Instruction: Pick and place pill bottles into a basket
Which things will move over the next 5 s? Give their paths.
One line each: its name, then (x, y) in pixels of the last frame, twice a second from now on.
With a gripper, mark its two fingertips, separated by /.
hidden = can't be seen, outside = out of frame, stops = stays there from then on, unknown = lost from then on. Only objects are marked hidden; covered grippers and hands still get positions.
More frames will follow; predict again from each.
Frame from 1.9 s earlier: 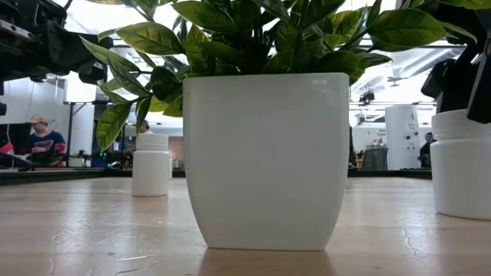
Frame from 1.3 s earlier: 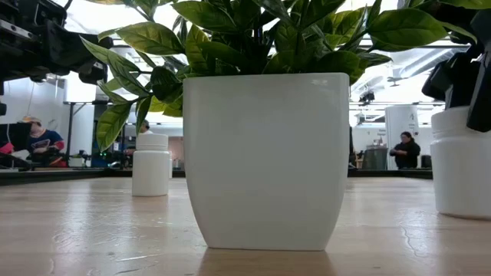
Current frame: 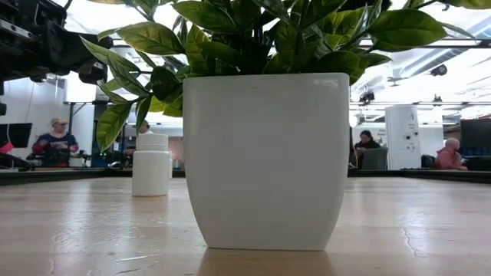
right gripper: (307, 50)/(299, 56) (269, 54)/(264, 60) (259, 64)/(255, 70) (254, 74)/(250, 80) (252, 87)/(248, 92) (252, 99)/(248, 104) (253, 107)/(249, 111) (253, 114)/(249, 119) (253, 120)/(249, 125) (254, 124)/(249, 128) (255, 125)/(247, 130)

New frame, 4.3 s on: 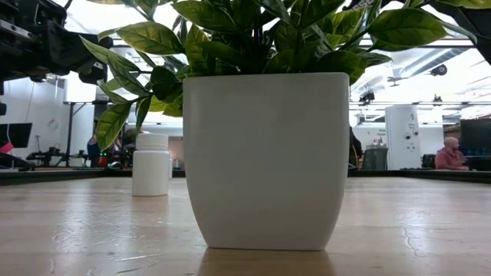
right gripper: (253, 123)/(249, 127) (255, 125)/(248, 130) (257, 124)/(246, 130) (261, 119)/(249, 125) (270, 105)/(257, 113) (279, 91)/(265, 100) (309, 87)/(291, 95) (355, 90)/(329, 96) (405, 72)/(371, 73) (456, 88)/(423, 67) outside

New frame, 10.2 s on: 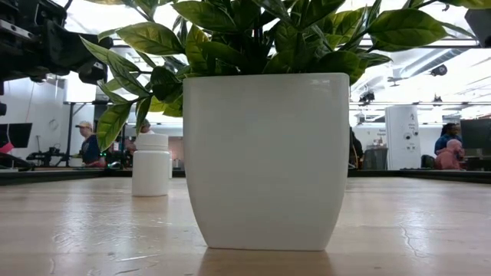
right gripper: outside outside outside (339, 51)/(330, 57) (289, 62)/(282, 68) (268, 84)/(262, 89) (262, 98)/(257, 103) (259, 111)/(254, 116) (257, 120)/(253, 124) stops

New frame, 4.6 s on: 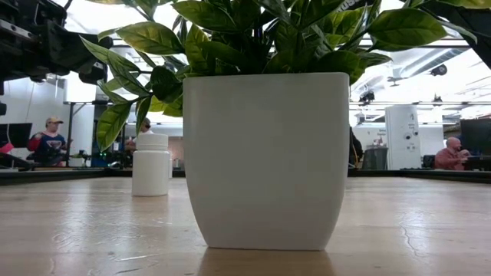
right gripper: (257, 123)/(252, 127) (258, 123)/(251, 128) (259, 122)/(250, 128) (261, 118)/(249, 125) (263, 108)/(251, 116) (265, 98)/(252, 107) (273, 68)/(260, 80) (290, 42)/(275, 57) (319, 32)/(304, 48) (345, 25)/(328, 42) (363, 23)/(347, 41)

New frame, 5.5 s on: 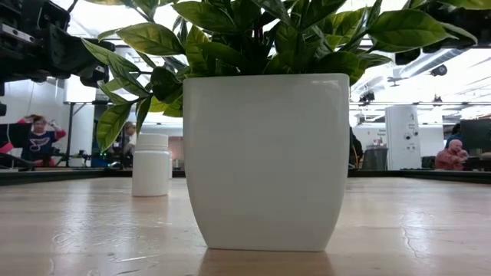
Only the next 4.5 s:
left gripper: (114, 47)/(106, 75) (114, 47)/(106, 75) (114, 47)/(106, 75) (114, 47)/(106, 75) (116, 47)/(106, 75) (119, 46)/(107, 73) (121, 44)/(109, 70) (131, 52)/(114, 75) (137, 56)/(121, 74) (166, 60)/(149, 79)
right gripper: (378, 26)/(370, 46) (385, 25)/(382, 44) (388, 28)/(386, 47) (389, 30)/(387, 48) (393, 39)/(402, 60) (396, 43)/(410, 65) stops

